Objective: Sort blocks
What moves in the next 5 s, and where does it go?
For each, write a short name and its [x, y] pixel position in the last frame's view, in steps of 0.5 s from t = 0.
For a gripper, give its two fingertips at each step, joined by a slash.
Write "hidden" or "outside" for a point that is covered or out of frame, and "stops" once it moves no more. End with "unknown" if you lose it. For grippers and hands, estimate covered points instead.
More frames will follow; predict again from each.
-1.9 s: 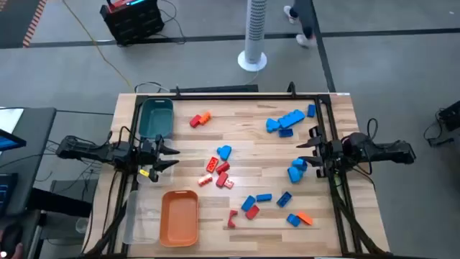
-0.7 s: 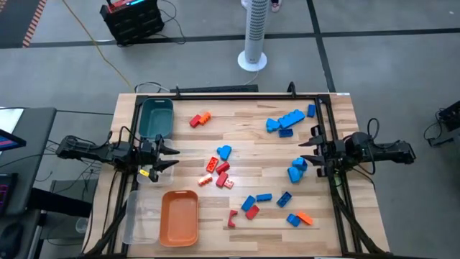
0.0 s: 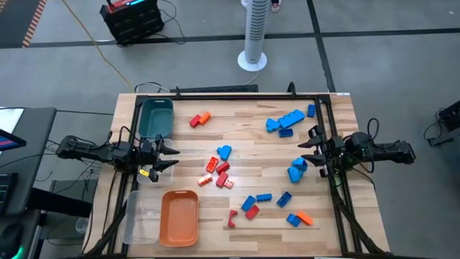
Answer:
blue heart block: [300, 164] [300, 164] [300, 164] [300, 164] [300, 164] [300, 164] [300, 164] [300, 165] [279, 150] [235, 165] [202, 196]
robot's left gripper: [180, 155]/[180, 162] [180, 155]/[180, 162] [180, 151]/[179, 159] [180, 152]/[179, 159] [172, 142]/[172, 150] [171, 129]/[173, 138] [174, 129]/[177, 138] [175, 129]/[178, 138] [175, 131]/[178, 140] [180, 131]/[183, 140] [179, 131]/[182, 140]
robot's right gripper: [300, 156]/[298, 146] [300, 156]/[298, 147] [297, 158]/[294, 150] [288, 151]/[287, 143] [282, 148]/[284, 141] [295, 162]/[300, 151] [300, 168]/[304, 156] [301, 168]/[304, 159] [283, 153]/[285, 148] [231, 169]/[231, 163] [202, 202]/[200, 195]

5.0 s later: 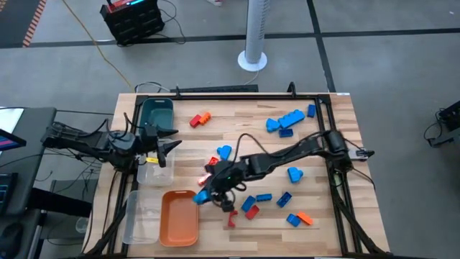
blue heart block: [202, 196] [186, 204] [176, 215] stops
blue heart block: [272, 125] [272, 125] [272, 125] [272, 125] [272, 125] [272, 125] [273, 126] [276, 128] [264, 135] stops
robot's left gripper: [179, 131]/[182, 140] [180, 136]/[183, 145] [180, 137]/[183, 146] [179, 139]/[182, 148] [178, 140]/[180, 149] stops
robot's right gripper: [202, 202]/[200, 195] [189, 209]/[185, 200] [205, 180]/[202, 167] [223, 170]/[220, 159] [249, 154]/[247, 142] [261, 125]/[265, 116] [268, 127]/[273, 118] [271, 130]/[274, 124] [256, 136]/[258, 131] [257, 138]/[259, 130] [266, 142]/[274, 131]

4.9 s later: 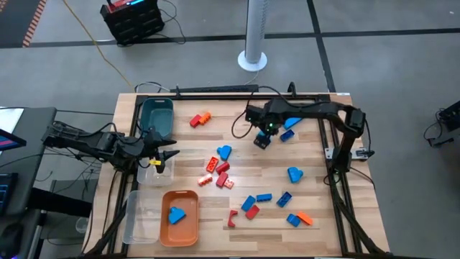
blue heart block: [264, 135] [263, 135] [262, 133] [253, 135] [233, 150] [200, 183] [186, 204] [188, 206] [183, 203] stops
robot's left gripper: [177, 142]/[180, 151] [177, 142]/[180, 151] [177, 142]/[180, 151] [177, 142]/[180, 151] [176, 139]/[180, 147] [176, 137]/[180, 145] [177, 137]/[181, 145] [179, 134]/[183, 143] stops
robot's right gripper: [266, 141]/[274, 129] [265, 144]/[273, 134] [263, 142]/[269, 133] [263, 140]/[266, 136] [230, 160]/[230, 156] [203, 195]/[202, 190] [188, 213]/[187, 205] [210, 179]/[209, 164] [219, 149]/[222, 137] [216, 152]/[219, 140] [222, 155]/[225, 143]

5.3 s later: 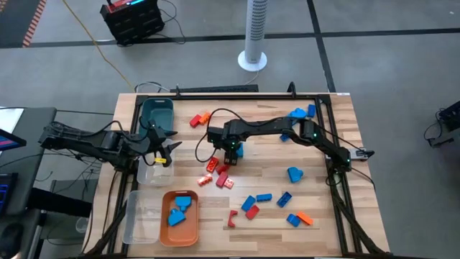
blue heart block: [237, 150] [242, 150] [246, 147] hidden [187, 201] [185, 209] [188, 213] stops
robot's left gripper: [178, 133]/[182, 142] [179, 134]/[182, 143] [178, 134]/[181, 143] [177, 135]/[181, 143] [177, 136]/[181, 144] [177, 136]/[181, 145] [179, 131]/[184, 138] [189, 123]/[193, 130] [194, 118]/[198, 125] stops
robot's right gripper: [232, 155]/[234, 144] [239, 152]/[240, 144] [240, 151]/[240, 148] [201, 183]/[200, 179] [179, 207]/[178, 202] [183, 209]/[180, 200] [216, 179]/[215, 164] [239, 160]/[243, 146] [240, 151]/[244, 138] stops

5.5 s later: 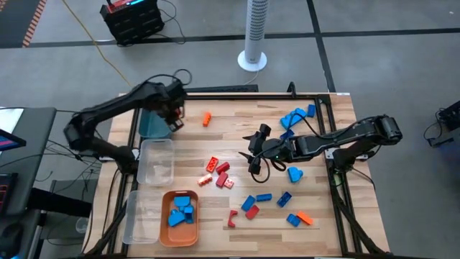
red brick: [177, 112] hidden [154, 126] stops
orange brick: [206, 180] [206, 180] [206, 180] hidden hidden hidden hidden hidden hidden hidden [161, 160]
robot's left gripper: [169, 113]/[172, 118] [153, 116]/[158, 122] [175, 122]/[179, 130] [206, 154]/[207, 165] [205, 170]/[206, 180] [204, 174]/[205, 184] [204, 173]/[204, 177] [199, 161]/[200, 165] [165, 155]/[167, 159] [156, 150]/[161, 158] [189, 129]/[192, 137]

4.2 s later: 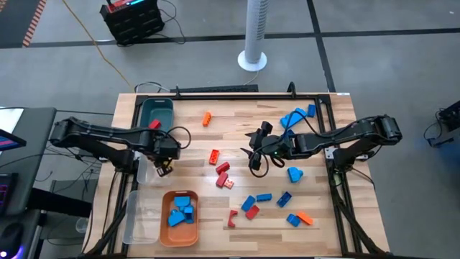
orange brick: [207, 119] [207, 119] [207, 119] [208, 118] [208, 118] [209, 118] hidden hidden hidden [152, 154] [152, 154]
robot's left gripper: [159, 155]/[161, 160] [170, 138]/[175, 146] [197, 121]/[201, 128] [203, 109]/[209, 115] [202, 118]/[208, 125] [202, 118]/[203, 121] [175, 143]/[176, 147] [149, 155]/[153, 161] [187, 144]/[190, 152] [208, 142]/[211, 150] [210, 148]/[213, 154]

